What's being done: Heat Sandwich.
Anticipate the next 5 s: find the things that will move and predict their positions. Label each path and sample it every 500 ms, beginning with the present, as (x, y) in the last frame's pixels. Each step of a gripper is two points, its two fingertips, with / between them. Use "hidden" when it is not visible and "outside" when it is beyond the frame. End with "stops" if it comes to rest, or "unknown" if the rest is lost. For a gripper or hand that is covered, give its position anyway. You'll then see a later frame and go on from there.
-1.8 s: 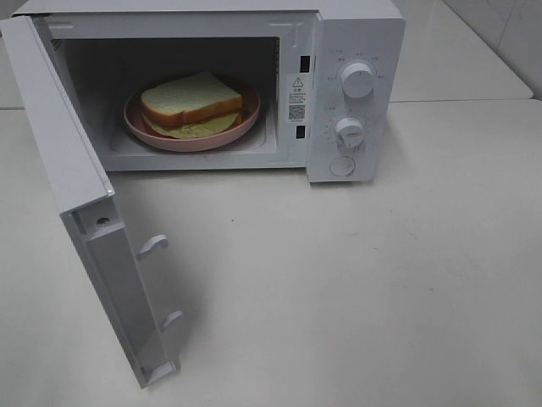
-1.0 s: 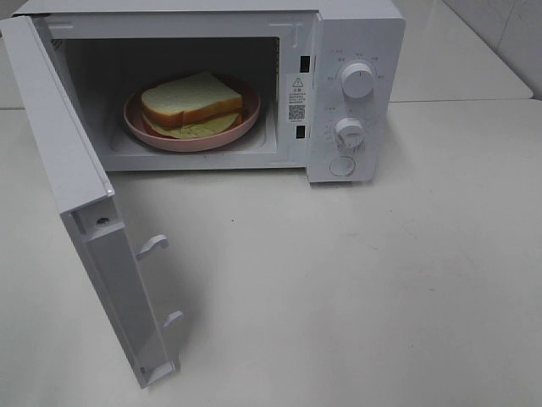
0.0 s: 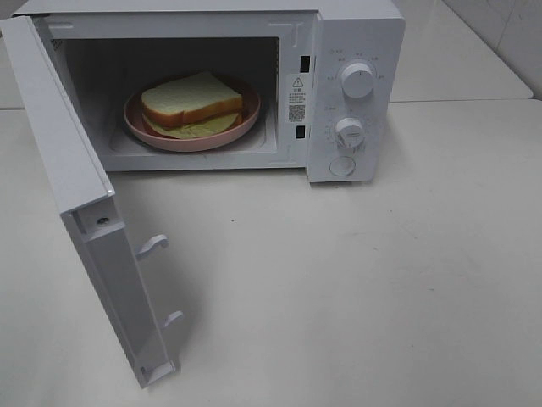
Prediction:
white microwave door: (83, 188) (83, 188) (83, 188) (83, 188) (83, 188) (83, 188) (83, 188) (94, 184) (136, 158) (167, 128) (173, 115)
left gripper: outside outside outside outside outside outside outside (55, 148)/(59, 156) (95, 136)/(100, 143) (150, 113)/(157, 119) (189, 97)/(196, 102)

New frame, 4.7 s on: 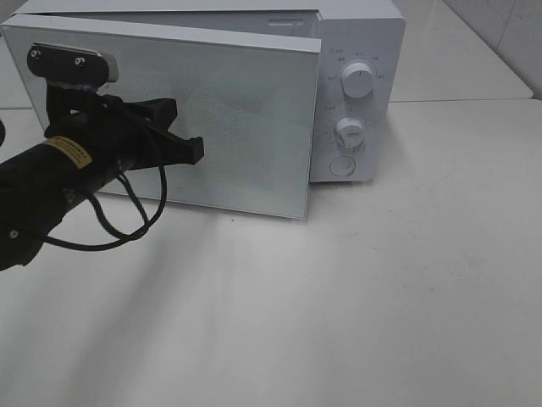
white microwave door: (173, 119) (173, 112) (173, 106) stops
left gripper: (169, 103)/(176, 109) (202, 92)/(209, 97) (235, 81)/(242, 85) (246, 76)/(254, 79) (227, 78)/(235, 82) (203, 92)/(211, 94) (161, 151)/(169, 146) (119, 210)/(128, 198) (19, 211)/(27, 197) outside outside

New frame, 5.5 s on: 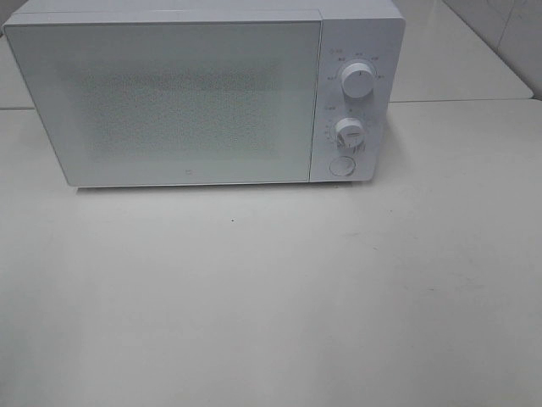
right gripper: outside outside outside outside outside outside outside outside (510, 125)/(512, 113) (483, 134)/(488, 124) (446, 140)/(452, 132)

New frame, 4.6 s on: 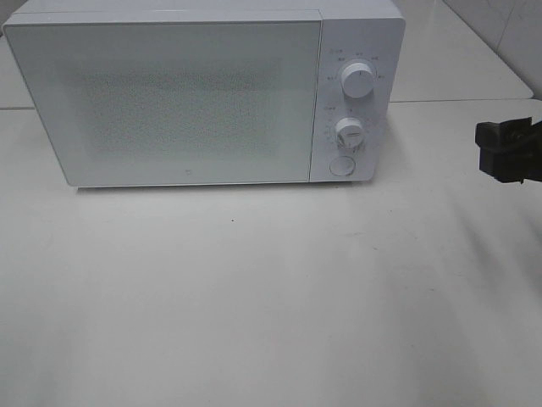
right gripper: (477, 136)/(482, 126) (438, 141)/(444, 133) (399, 146)/(406, 139) (364, 147)/(370, 141) (352, 146)/(359, 142) (335, 132)/(357, 130) (320, 133)/(368, 132) (321, 132)/(371, 132) (332, 130)/(365, 130) (336, 128)/(363, 132) (337, 125)/(363, 135)

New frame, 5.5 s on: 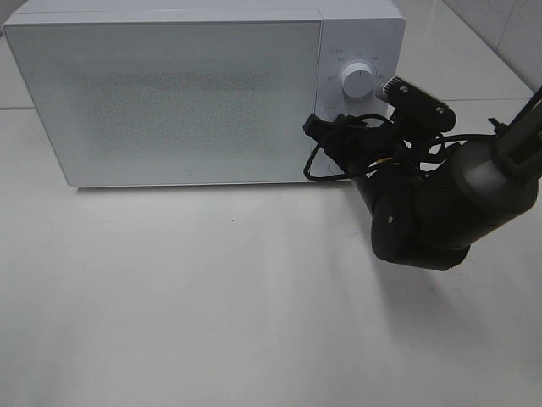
right gripper: (339, 123)/(362, 138) (345, 119)/(356, 144) (351, 118)/(349, 147) (355, 118)/(346, 147) (355, 118)/(346, 147) (354, 115)/(346, 152) (347, 114)/(339, 154) (335, 115)/(326, 150) (335, 159)/(333, 182) (383, 233)/(391, 236) (424, 240)/(433, 252)

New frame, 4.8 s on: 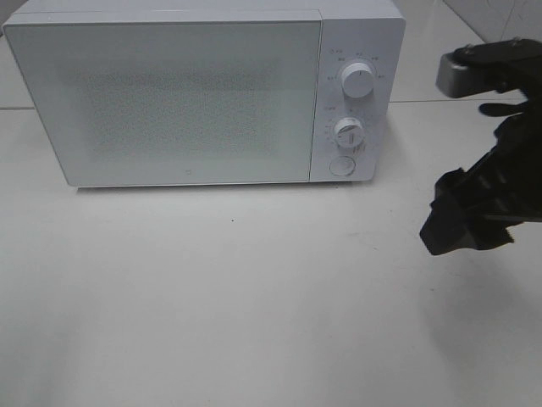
right gripper: (424, 240)/(433, 252) outside outside outside outside outside outside outside outside outside (488, 92)/(493, 77)

